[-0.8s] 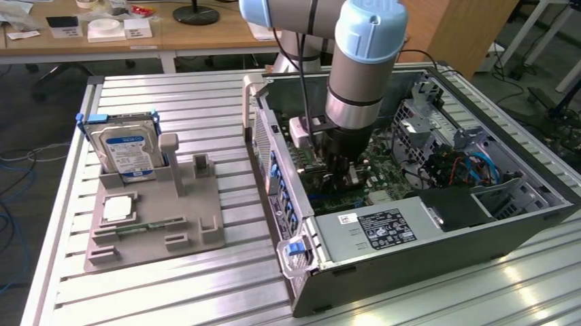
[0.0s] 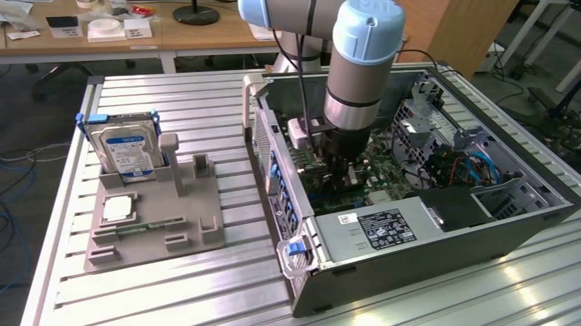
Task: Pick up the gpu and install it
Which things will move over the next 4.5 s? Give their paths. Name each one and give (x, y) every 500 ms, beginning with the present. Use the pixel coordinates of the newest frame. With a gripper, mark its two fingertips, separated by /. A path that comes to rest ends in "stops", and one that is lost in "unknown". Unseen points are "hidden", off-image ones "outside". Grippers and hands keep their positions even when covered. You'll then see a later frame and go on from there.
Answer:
gripper: (329, 186)/(333, 193) (328, 187)/(331, 194) (327, 188)/(331, 196) (327, 188)/(331, 195) (328, 183)/(332, 193) (328, 181)/(333, 194) (329, 176)/(335, 189) (332, 168)/(338, 181) (332, 167)/(338, 180) (335, 172)/(336, 175)

